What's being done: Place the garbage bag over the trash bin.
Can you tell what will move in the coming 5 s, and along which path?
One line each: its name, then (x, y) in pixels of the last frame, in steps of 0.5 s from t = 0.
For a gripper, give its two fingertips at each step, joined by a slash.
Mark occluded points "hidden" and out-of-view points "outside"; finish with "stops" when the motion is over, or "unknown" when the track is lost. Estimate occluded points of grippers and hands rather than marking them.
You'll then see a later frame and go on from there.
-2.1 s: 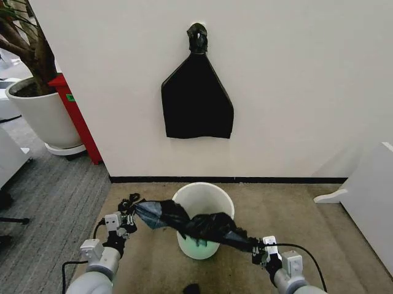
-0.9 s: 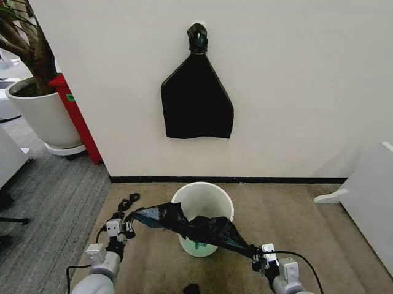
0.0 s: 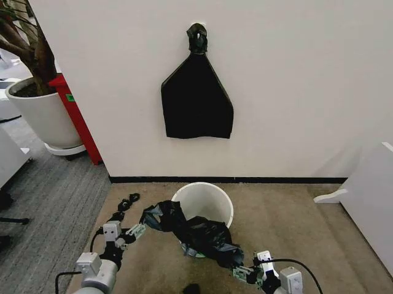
robot's left gripper: (120, 214)/(143, 213) (137, 218)/(160, 221) (134, 214)/(154, 215) (135, 212)/(155, 218) (127, 214)/(149, 218) (126, 218)/(148, 222) (130, 218)/(152, 222) (132, 218)/(154, 221) (133, 219)/(154, 223) (135, 223)/(156, 227) (143, 229)/(163, 230)
robot's right gripper: (253, 251)/(232, 257) (244, 247)/(223, 254) (240, 246)/(219, 255) (231, 236)/(213, 250) (238, 228)/(219, 244) (230, 216)/(215, 236) (225, 180)/(205, 199) (181, 192)/(171, 217) (171, 187)/(163, 211) (170, 173)/(163, 196) (178, 180)/(168, 203)

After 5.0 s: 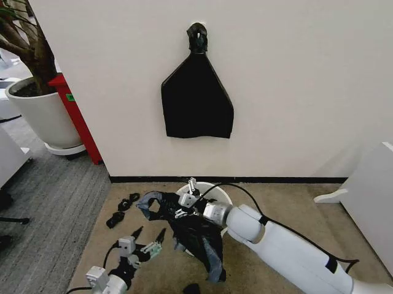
black garbage bag: (188, 232) (188, 232) (188, 232) (187, 230) (187, 231) (191, 233) (197, 233) (193, 220) (191, 221) (192, 216) (192, 217)
pale green trash bin: (202, 219) (202, 219) (202, 219) (202, 218) (202, 219) (208, 219) (217, 220) (219, 217) (218, 221) stops
robot's left gripper: (143, 229)/(163, 230) (159, 236)/(178, 238) (158, 232)/(177, 233) (151, 224)/(171, 225) (151, 223)/(170, 223) (150, 223)/(170, 223) (151, 223)/(171, 223) (152, 221)/(172, 221) (152, 223)/(171, 223) (151, 223)/(171, 224) (150, 218)/(169, 218)
robot's right gripper: (178, 180)/(168, 203) (202, 163)/(186, 181) (217, 171)/(204, 188) (199, 167)/(197, 187) (202, 184)/(202, 195) (212, 199)/(212, 201) (227, 202)/(227, 202) (237, 202)/(237, 202) (239, 211)/(239, 211) (240, 202)/(235, 203) (249, 174)/(232, 174)

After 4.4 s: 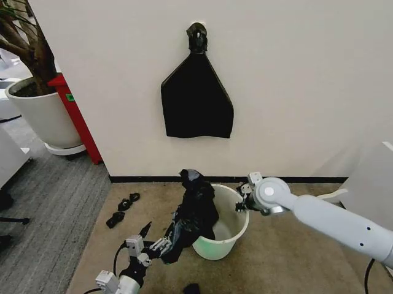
robot's left gripper: (151, 224)/(171, 224) (150, 220)/(170, 221) (156, 207)/(171, 205) (164, 200)/(179, 196) (140, 192)/(155, 183) (128, 190)/(144, 181) (128, 191)/(145, 183) (127, 191)/(144, 183) (131, 193)/(148, 185) (148, 202)/(166, 199) (156, 201)/(174, 200)
robot's right gripper: (239, 208)/(236, 208) (246, 181)/(232, 182) (232, 162)/(209, 172) (217, 169)/(195, 180) (203, 183)/(183, 196) (199, 189)/(180, 203) (198, 195)/(187, 202) (192, 200)/(192, 200) stops

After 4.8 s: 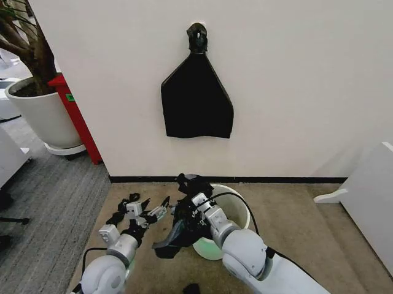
black garbage bag: (189, 217) (188, 216) (188, 216) (187, 215) (193, 215) (199, 215) (199, 213) (193, 213) (189, 214) stops
robot's left gripper: (149, 200)/(167, 198) (162, 203)/(179, 202) (169, 208)/(186, 206) (163, 210)/(181, 209) (164, 211)/(181, 210) (163, 211)/(180, 210) (164, 204)/(181, 203) (163, 199)/(181, 198) (169, 205)/(187, 205) (176, 204)/(193, 205) (168, 201)/(186, 202)
robot's right gripper: (194, 196)/(194, 196) (192, 196)/(192, 196) (193, 192)/(193, 192) (200, 187)/(200, 187) (207, 186)/(207, 186) (219, 188)/(219, 188) (218, 190)/(218, 190) (208, 191)/(208, 191) (202, 189)/(202, 189) stops

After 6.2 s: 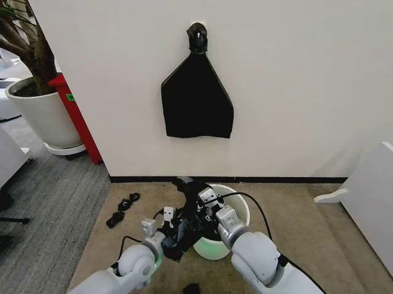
black garbage bag: (193, 217) (196, 217) (194, 216) (185, 208) (180, 203) (179, 200) (178, 197) (178, 195) (176, 192) (177, 188) (174, 181)
pale green trash bin: (218, 221) (219, 222) (214, 223) (204, 214) (198, 209) (196, 207) (196, 204) (195, 203) (190, 202) (186, 196) (174, 182)
robot's left gripper: (184, 209)/(198, 211) (192, 213)/(201, 214) (190, 211)/(191, 211) (177, 196)/(178, 196) (171, 192)/(172, 192) (170, 189)/(171, 189) (170, 186)/(171, 187) (169, 187)/(171, 187) (163, 186)/(164, 186) (157, 182)/(158, 182) (144, 173)/(145, 172)
robot's right gripper: (197, 188)/(197, 188) (200, 188)/(200, 188) (199, 185)/(195, 188) (192, 190)/(175, 199) (188, 185)/(165, 196) (184, 189)/(167, 198) (178, 194)/(172, 197) (178, 192)/(178, 192) (190, 185)/(190, 185) (209, 185)/(209, 185) (215, 192)/(215, 192)

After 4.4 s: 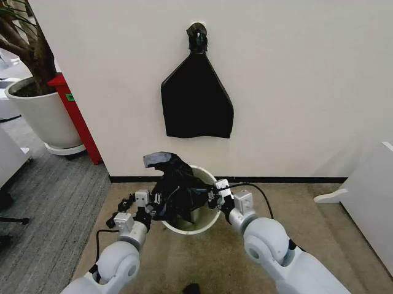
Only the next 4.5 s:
black garbage bag: (178, 190) (174, 181) (174, 182) (179, 184) (181, 186) (175, 186) (174, 186) (176, 189) (181, 192) (183, 196)
pale green trash bin: (189, 200) (174, 184) (173, 176) (179, 175) (181, 176) (171, 180) (171, 183) (173, 185) (178, 189) (184, 192)
robot's left gripper: (158, 184)/(159, 184) (144, 173)/(145, 173) (141, 170)/(142, 169) (145, 172)/(146, 171) (150, 177)/(151, 177) (138, 176)/(139, 176) (140, 177)/(141, 177) (139, 178)/(140, 177) (149, 181)/(150, 181) (154, 184)/(155, 184)
robot's right gripper: (207, 185)/(207, 185) (216, 190)/(216, 190) (213, 202)/(212, 202) (215, 209)/(215, 209) (213, 208)/(209, 210) (236, 193)/(220, 200) (252, 170)/(230, 179) (246, 157)/(222, 168) (195, 162)/(178, 185) (183, 164)/(171, 184)

